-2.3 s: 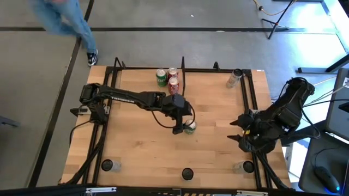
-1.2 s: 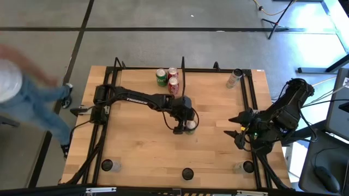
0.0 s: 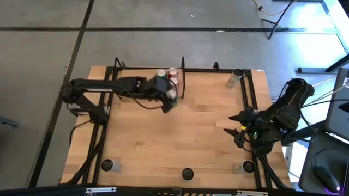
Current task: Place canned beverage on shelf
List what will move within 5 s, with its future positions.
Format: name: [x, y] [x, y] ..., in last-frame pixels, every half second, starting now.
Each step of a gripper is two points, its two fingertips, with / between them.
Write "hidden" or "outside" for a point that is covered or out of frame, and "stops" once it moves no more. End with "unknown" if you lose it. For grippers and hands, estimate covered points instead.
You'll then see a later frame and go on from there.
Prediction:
green soda can: [171, 97] [165, 89] [162, 85] stops
robot's left gripper: [170, 90]/[175, 99] [159, 82]/[165, 88] [160, 79]/[166, 85] [159, 79]/[166, 85] [159, 79]/[166, 86] [158, 78]/[166, 86] [162, 87]/[164, 96] [173, 124]/[172, 139] [185, 153]/[183, 170] [188, 164]/[187, 180] [188, 166]/[186, 182]
robot's right gripper: [224, 129]/[228, 119] [223, 128]/[228, 118] [223, 128]/[228, 118] [223, 128]/[228, 118] [223, 128]/[228, 118] [223, 128]/[228, 118] [224, 130]/[228, 120] [223, 152]/[223, 139] [233, 173]/[231, 159] stops

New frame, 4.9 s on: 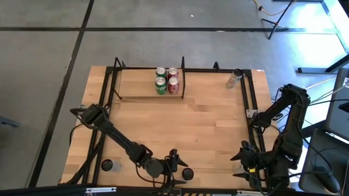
slim silver can with black top: [187, 173] [188, 172] [190, 163] [175, 129] [155, 90] [148, 75] stops
robot's left gripper: [188, 167]/[186, 183] [190, 165]/[189, 180] [194, 160]/[195, 169] [183, 131]/[186, 140] [156, 82]/[159, 89] [149, 66]/[151, 72] [148, 66]/[150, 71] [150, 69]/[151, 73] [149, 65]/[151, 72] [150, 55]/[152, 65] [155, 74]/[156, 84]
robot's right gripper: [233, 175]/[231, 161] [233, 175]/[231, 161] [233, 173]/[231, 159] [228, 163]/[228, 149] [220, 117]/[224, 106] [216, 99]/[222, 90] [214, 95]/[221, 86] [213, 95]/[220, 86] [213, 96]/[219, 87] [215, 84]/[223, 77] [213, 76]/[221, 70]

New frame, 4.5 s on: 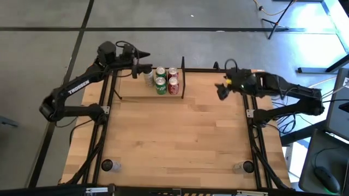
slim white can with black top: [111, 166] [111, 166] [111, 166] [111, 166] [111, 166] hidden hidden hidden hidden [121, 161] hidden
robot's left gripper: [150, 55]/[152, 65] [155, 74]/[156, 84] [152, 96]/[153, 108] [146, 127]/[149, 140] [117, 153]/[120, 166] [109, 164]/[110, 178] [110, 161]/[108, 176] [109, 157]/[107, 172] [106, 162]/[106, 172] [116, 161]/[119, 169] [125, 146]/[131, 153]
robot's right gripper: [215, 84]/[223, 77] [213, 76]/[221, 70] [203, 92]/[207, 82] [208, 125]/[208, 113] [213, 139]/[213, 126] [212, 137]/[213, 124] [209, 141]/[210, 128] stops

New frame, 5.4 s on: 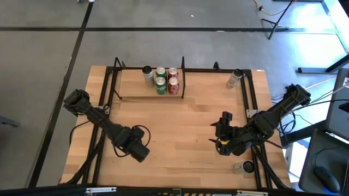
slim white can with black top: hidden hidden hidden [140, 148] [148, 95] [148, 84] stops
robot's left gripper: [129, 146]/[136, 152] [132, 145]/[140, 153] [138, 140]/[142, 151] [141, 136]/[144, 144] [144, 92]/[148, 99] [143, 79]/[148, 84] [145, 80]/[150, 85] [146, 77]/[153, 84] [144, 66]/[151, 75] [143, 71]/[149, 80] [148, 71]/[153, 80]
robot's right gripper: [209, 138]/[210, 126] [209, 138]/[211, 125] [210, 139]/[211, 126] [209, 135]/[211, 123] [208, 105]/[212, 94] [211, 93]/[215, 83] [209, 90]/[213, 79] [209, 89]/[213, 78] [218, 72]/[226, 65] [232, 68]/[242, 64] [232, 71]/[242, 67]

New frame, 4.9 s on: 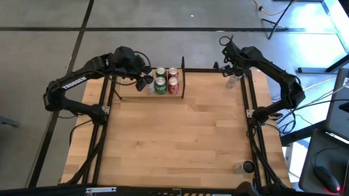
slim pinkish can with black top: [234, 78] [234, 78] [234, 78] [234, 78] [234, 79] [233, 79] [214, 85] [194, 104] [186, 116] [183, 116] [182, 116]
robot's left gripper: [148, 71]/[153, 80] [148, 71]/[153, 80] [148, 71]/[153, 80] [148, 71]/[153, 80] [148, 71]/[153, 80] [148, 72]/[153, 81] [151, 74]/[155, 84] [155, 89]/[158, 98] [152, 112]/[156, 122] [148, 119]/[153, 128] [149, 118]/[154, 127]
robot's right gripper: [232, 70]/[242, 67] [233, 74]/[242, 70] [232, 76]/[242, 71] [230, 74]/[239, 70] [233, 76]/[242, 72] [231, 78]/[237, 75] [218, 81]/[224, 78] [197, 103]/[200, 98] [186, 118]/[188, 111] [184, 116]/[187, 110] [188, 114]/[191, 107]

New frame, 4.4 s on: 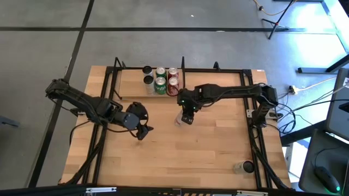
slim pinkish can with black top: [183, 115] [182, 116] [182, 116] [181, 117] [180, 118] [180, 118] [180, 118] [180, 118] [180, 118] [181, 119] [173, 119]
robot's left gripper: [148, 119]/[153, 128] [149, 119]/[153, 128] [149, 118]/[154, 127] [150, 118]/[155, 127] [150, 118]/[155, 127] [151, 116]/[156, 125] [171, 111]/[175, 122] [179, 108]/[184, 117] [180, 111]/[185, 120] [181, 113]/[185, 122] [177, 114]/[180, 121]
robot's right gripper: [184, 116]/[187, 110] [189, 115]/[192, 108] [186, 114]/[189, 107] [182, 117]/[185, 109] [179, 118]/[183, 108] [178, 120]/[181, 110] [194, 106]/[197, 95] [207, 116]/[211, 105] [208, 118]/[212, 107] stops

